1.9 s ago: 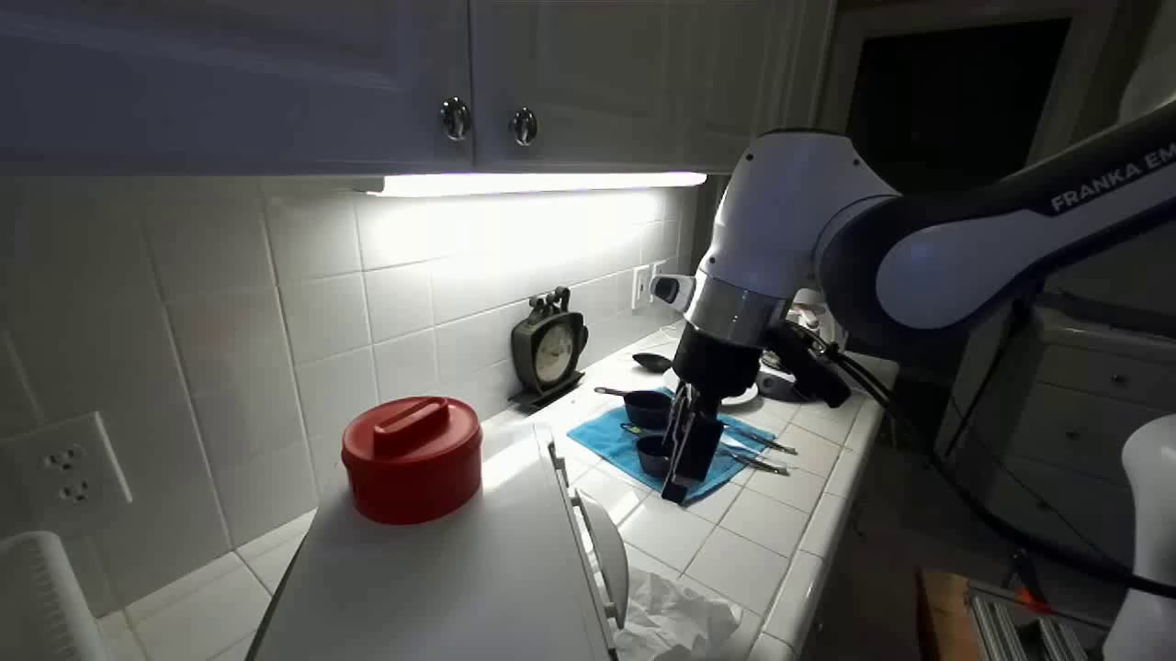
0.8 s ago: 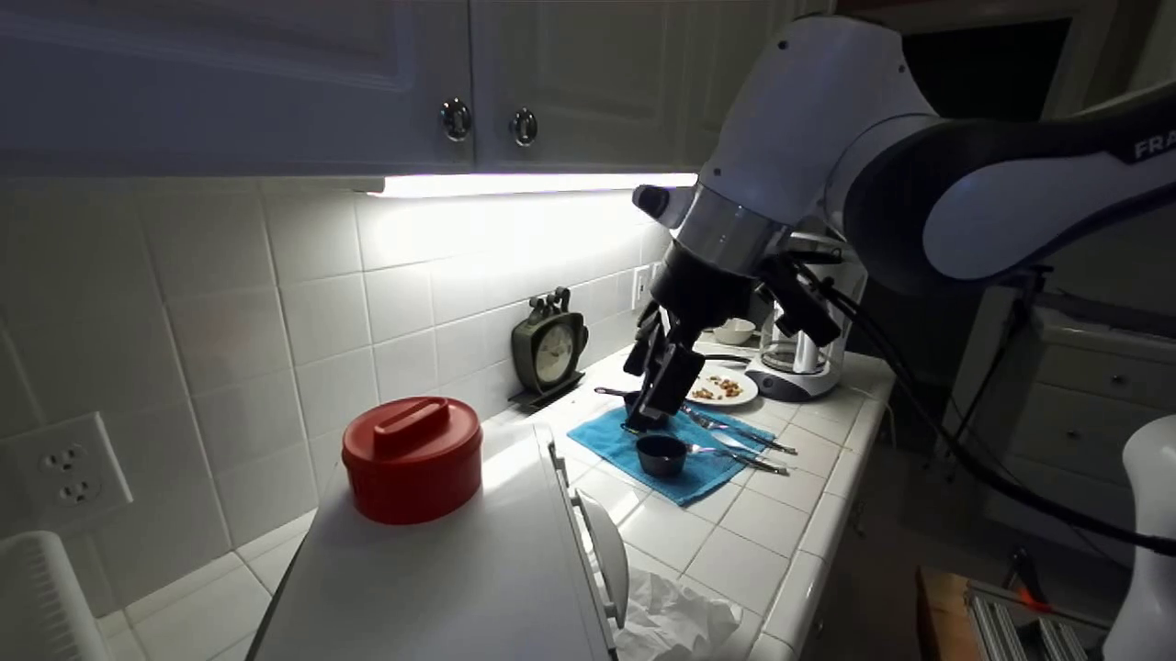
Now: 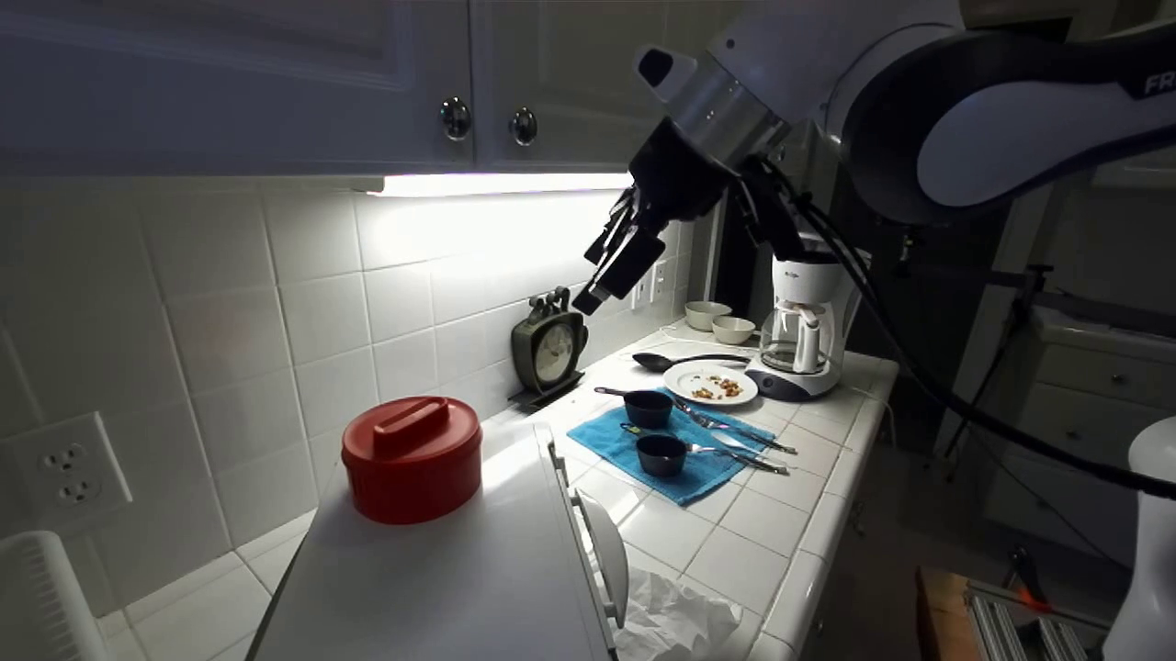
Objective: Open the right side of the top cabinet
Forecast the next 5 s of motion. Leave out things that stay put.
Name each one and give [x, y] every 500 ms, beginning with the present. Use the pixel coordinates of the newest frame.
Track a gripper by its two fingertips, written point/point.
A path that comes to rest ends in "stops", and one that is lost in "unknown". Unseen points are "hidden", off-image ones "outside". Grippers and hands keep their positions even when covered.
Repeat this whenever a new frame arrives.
gripper: [592, 262]/[583, 307] [575, 214]/[552, 251] [556, 175]/[520, 203] [556, 148]/[513, 172] [558, 135]/[514, 153] [543, 138]/[514, 149] [529, 145]/[513, 151] [529, 146]/[514, 152] [530, 148]/[516, 154] [536, 123]/[509, 135] [529, 110]/[527, 110]

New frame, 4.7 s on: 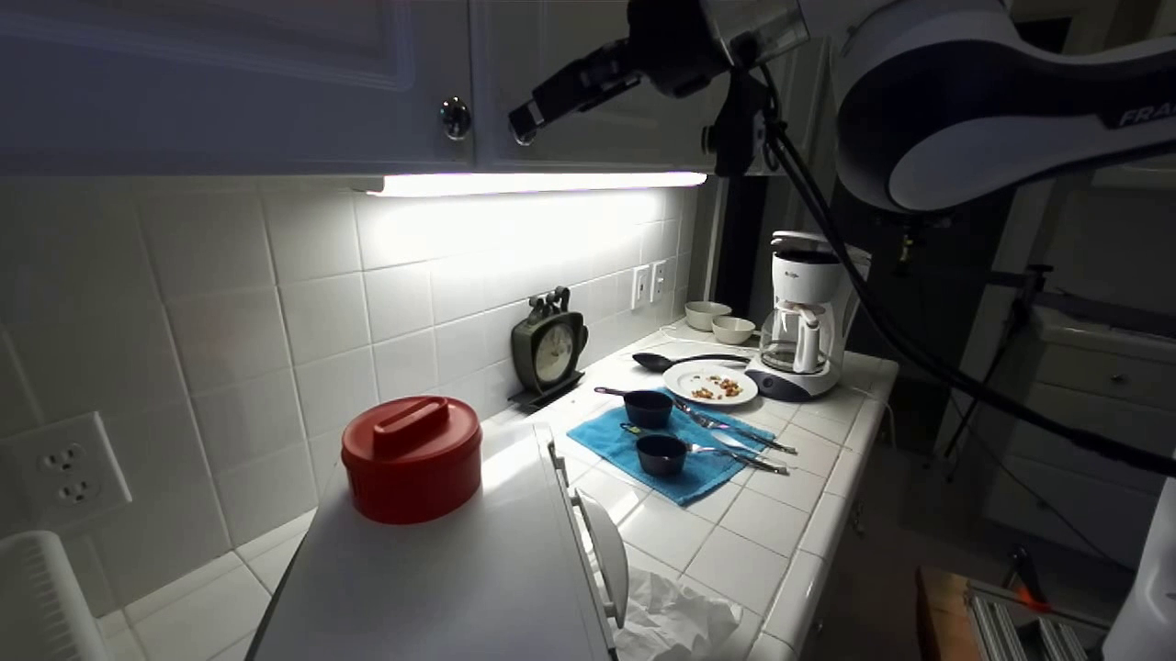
gripper: [535, 117]/[515, 126] [529, 110]/[525, 111] [546, 108]/[516, 120] [554, 126]/[510, 146] [531, 137]/[510, 147] [528, 139]/[510, 148] [527, 139]/[510, 148] [528, 137]/[509, 147] [528, 135]/[502, 149] [526, 128]/[503, 140] [521, 115]/[501, 124]

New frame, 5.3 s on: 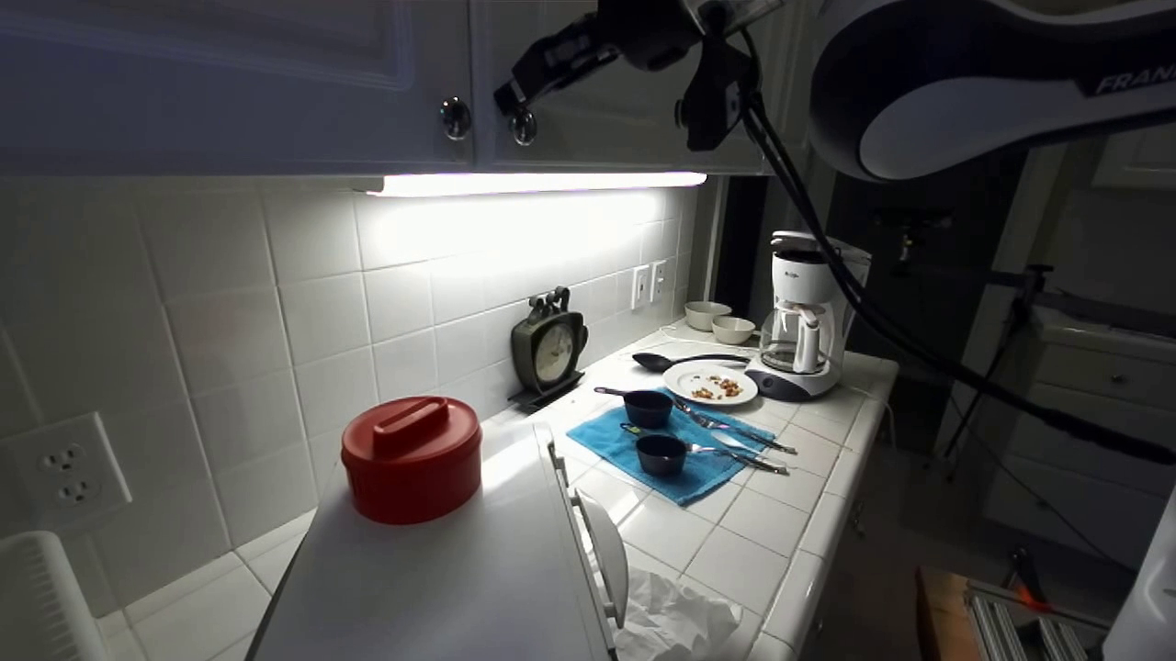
white cabinet door with knob: [577, 84] [577, 84] [577, 84] [577, 84] [577, 84] [577, 84] [577, 84] [582, 84] [594, 84] [606, 85] [623, 86]
gripper: [510, 100]/[501, 103] [509, 100]/[489, 109] [529, 102]/[483, 123] [529, 118]/[495, 135] [518, 123]/[496, 135] [520, 123]/[503, 133] [522, 125]/[505, 133] [534, 127]/[519, 137] [558, 129]/[546, 141] [578, 131]/[568, 144] [609, 134]/[601, 148]

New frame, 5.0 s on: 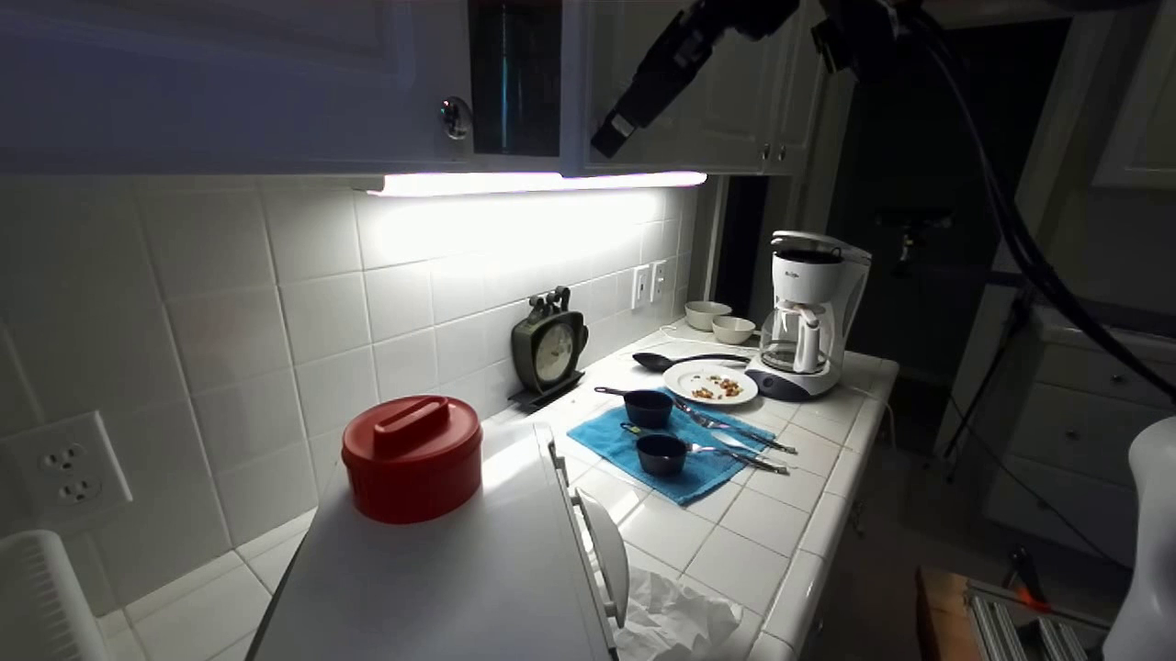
white cabinet door with knob: [623, 86] [648, 88] [689, 90] [728, 91] [749, 92] stops
gripper: [609, 134]/[601, 148] [651, 136]/[645, 151] [709, 140]/[705, 154] [779, 162]/[776, 177] [809, 242]/[808, 243] [814, 261]/[814, 262] [819, 275]/[819, 277] [837, 297]/[837, 298] [849, 301]/[853, 323] [882, 289]/[881, 328] [926, 273]/[933, 318]

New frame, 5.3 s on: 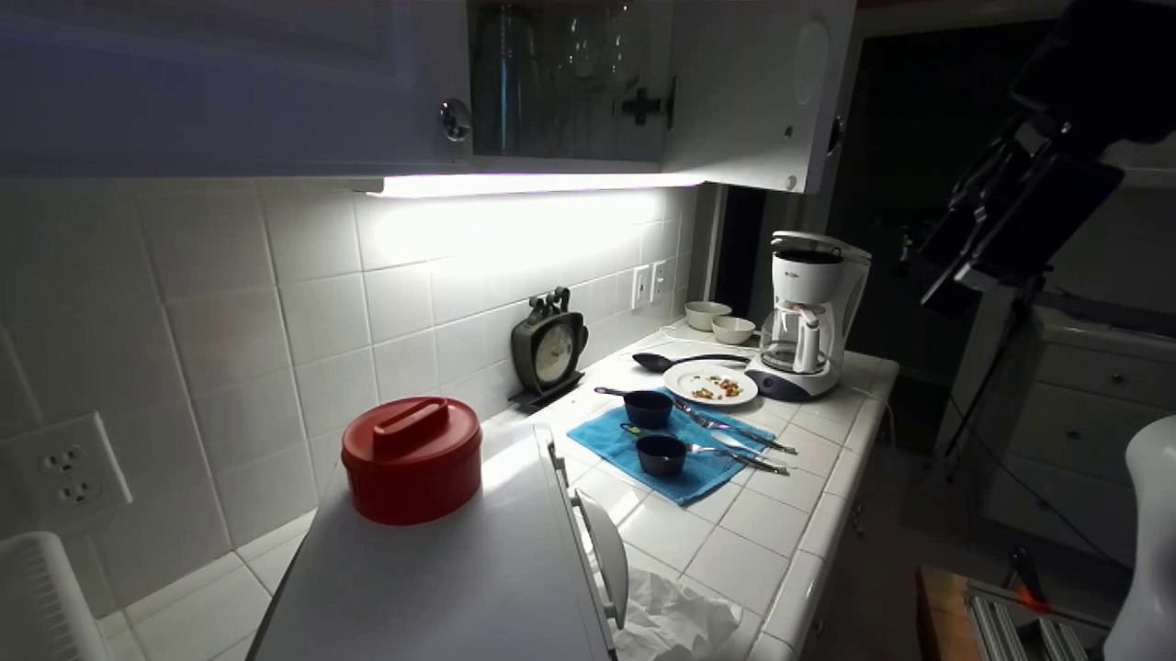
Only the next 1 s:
gripper: [929, 257]/[932, 304] [902, 191]/[895, 229] [879, 153]/[867, 181]

